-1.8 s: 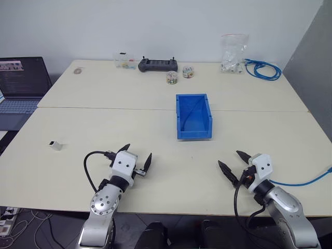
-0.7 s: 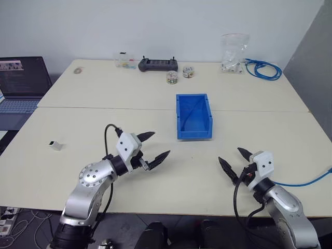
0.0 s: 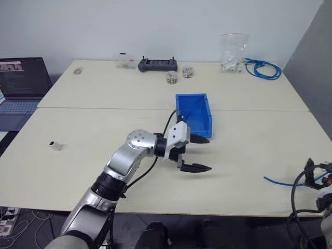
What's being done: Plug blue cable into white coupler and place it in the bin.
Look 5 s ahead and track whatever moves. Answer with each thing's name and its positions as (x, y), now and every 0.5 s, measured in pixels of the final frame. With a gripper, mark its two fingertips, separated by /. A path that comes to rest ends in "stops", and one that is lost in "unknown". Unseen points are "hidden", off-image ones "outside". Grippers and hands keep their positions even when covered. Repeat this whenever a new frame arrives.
short blue network cable: (303, 184) (303, 184) (304, 184) (304, 184) (262, 176) (219, 168) (184, 163) (185, 164) (185, 163) (185, 164) (191, 159)
left gripper: (210, 142)/(212, 169) (219, 144)/(219, 172) (219, 143)/(219, 170) (219, 142)/(219, 168) (184, 148)/(188, 172) (149, 155)/(157, 176) (122, 157)/(134, 175) (132, 156)/(140, 177) (139, 154)/(146, 176) (145, 167)/(147, 176) (149, 168)/(151, 172)
right gripper: (310, 158)/(331, 162) (310, 167)/(331, 172) (308, 173)/(325, 178) (308, 178)/(317, 183) (261, 172)/(267, 174) (214, 167)/(217, 166) (174, 163)/(175, 161) (180, 172)/(177, 153) (181, 177)/(180, 151) (188, 173)/(191, 147) (186, 182)/(188, 154)

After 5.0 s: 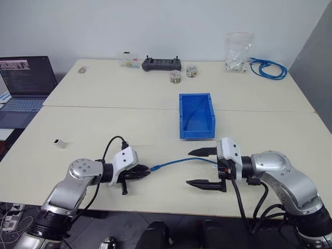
short blue network cable: (191, 159) (212, 146) (232, 132) (233, 128) (235, 126) (237, 125) (243, 122) (245, 122) (242, 122) stops
left gripper: (149, 168)/(151, 172) (163, 160)/(164, 164) (176, 153)/(178, 157) (177, 152)/(179, 157) (179, 153)/(181, 159) (180, 155)/(182, 161) (161, 154)/(170, 167) (108, 149)/(129, 154) (70, 146)/(98, 141) (55, 148)/(82, 140) (51, 146)/(74, 137)
right gripper: (186, 182)/(188, 154) (184, 172)/(189, 149) (183, 163)/(191, 144) (181, 159)/(186, 144) (180, 156)/(183, 146) (179, 153)/(180, 149) (184, 149)/(185, 145) (187, 148)/(188, 144) (186, 149)/(187, 144) stops

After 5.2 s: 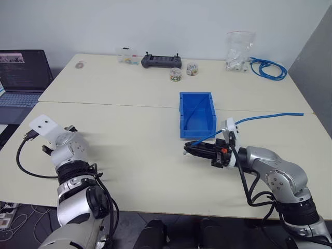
short blue network cable: (241, 121) (240, 122) (240, 122) (244, 124) (254, 133) (255, 136) (232, 130) (222, 133) (217, 132) (212, 131) (208, 131)
white coupler: hidden hidden hidden hidden (153, 146) (179, 166) (183, 167) (181, 168) (179, 169) hidden hidden
left gripper: (50, 145)/(72, 135) (52, 146)/(63, 139) (51, 145)/(60, 139) (95, 129)/(104, 128) (155, 144)/(160, 150) (184, 164)/(184, 174) (186, 165)/(187, 174) (185, 165)/(186, 174) (183, 166)/(184, 174) stops
right gripper: (184, 148)/(185, 144) (183, 148)/(185, 144) (183, 148)/(185, 144) (185, 150)/(187, 146) (195, 157)/(197, 153) (196, 160)/(198, 156) (182, 160)/(183, 155) (175, 164)/(177, 160) (174, 165)/(176, 162) (174, 167)/(176, 163) (173, 169)/(176, 165)

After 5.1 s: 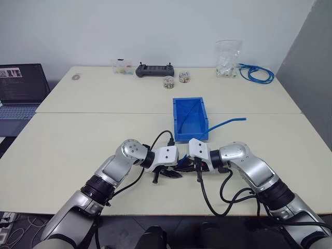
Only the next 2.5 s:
short blue network cable: (208, 131) (208, 133) (223, 128) (229, 108) (222, 98) (224, 94)
white coupler: hidden hidden (182, 164) (187, 142) (190, 130) (190, 125)
left gripper: (182, 168)/(183, 176) (182, 169)/(183, 177) (165, 155)/(170, 175) (162, 129)/(172, 150) (164, 110)/(177, 131) (163, 103)/(177, 123)
right gripper: (173, 169)/(175, 165) (173, 170)/(175, 167) (179, 160)/(180, 155) (189, 131)/(194, 125) (198, 111)/(207, 102) (211, 113)/(219, 98)

